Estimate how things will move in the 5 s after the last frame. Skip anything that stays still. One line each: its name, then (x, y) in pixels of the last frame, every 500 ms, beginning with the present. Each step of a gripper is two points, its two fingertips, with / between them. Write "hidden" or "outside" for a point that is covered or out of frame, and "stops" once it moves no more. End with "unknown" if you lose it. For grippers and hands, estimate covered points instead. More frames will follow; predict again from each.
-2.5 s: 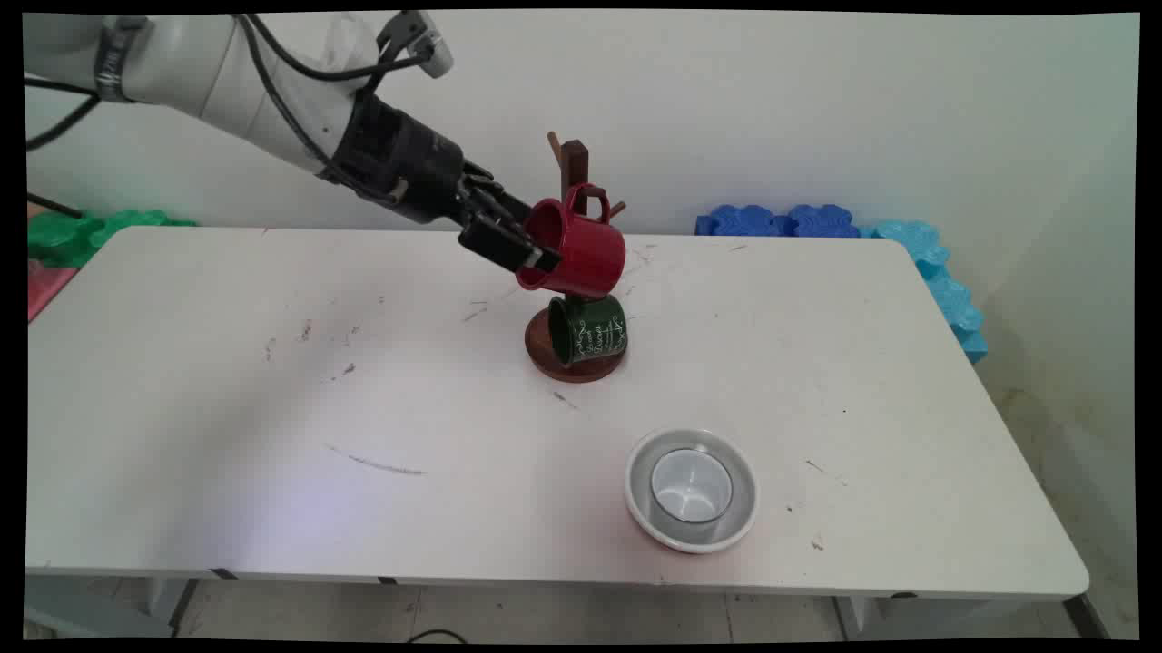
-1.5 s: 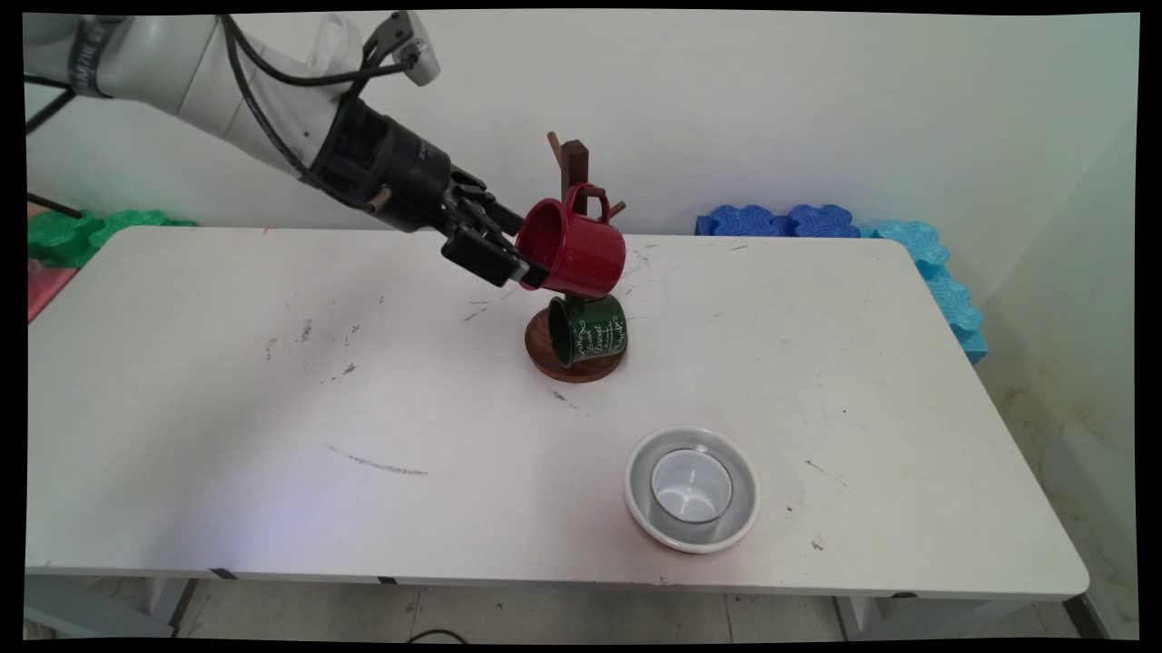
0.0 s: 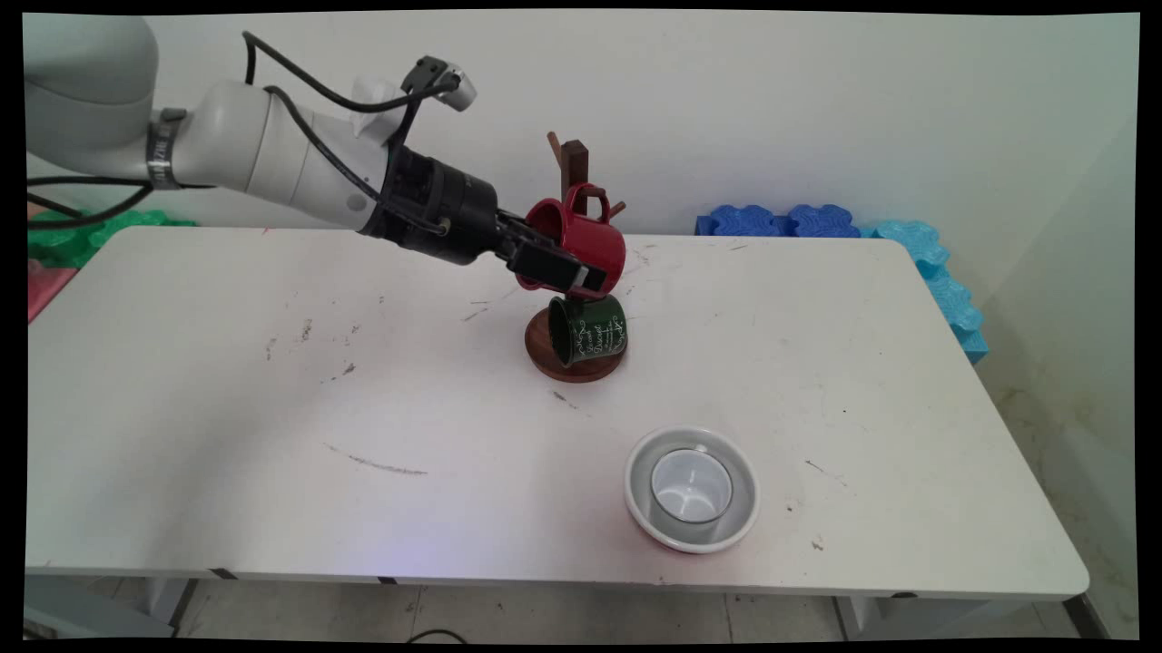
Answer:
robot gripper: (605, 285)/(585, 250) (606, 276)/(586, 244) (600, 269)/(585, 245) (589, 258)/(583, 248) (586, 258)/(581, 249) (585, 261)/(579, 252) (590, 259)/(585, 250) (596, 258)/(590, 249) (596, 256)/(590, 247) (599, 259)/(593, 250) (577, 267)/(572, 258)

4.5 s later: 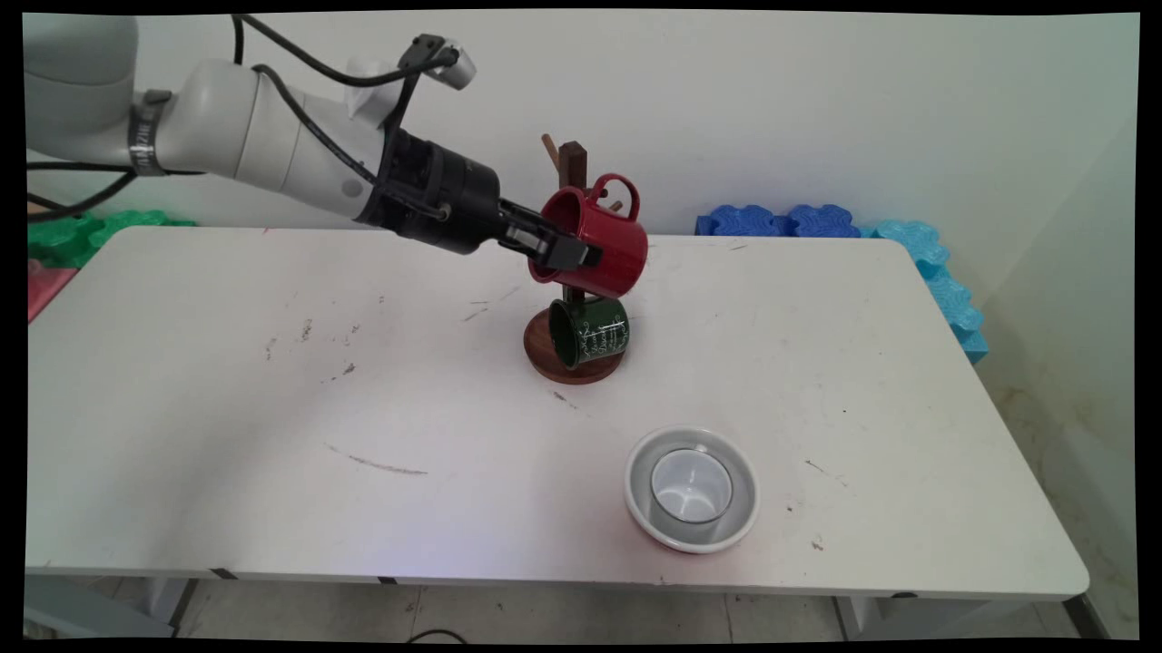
red mug: (594, 243) (574, 250) (554, 258) (533, 265) (488, 268) (449, 270) (420, 274) (410, 286) (413, 297) (417, 306) (421, 312)
robot gripper: (599, 259)/(594, 250) (576, 268)/(571, 259) (552, 277)/(548, 268) (527, 285)/(523, 276) (480, 290)/(479, 281) (438, 293)/(438, 284) (406, 298)/(407, 289) (395, 309)/(398, 299) (398, 322)/(401, 311) (402, 333)/(407, 318) (403, 344)/(411, 319)

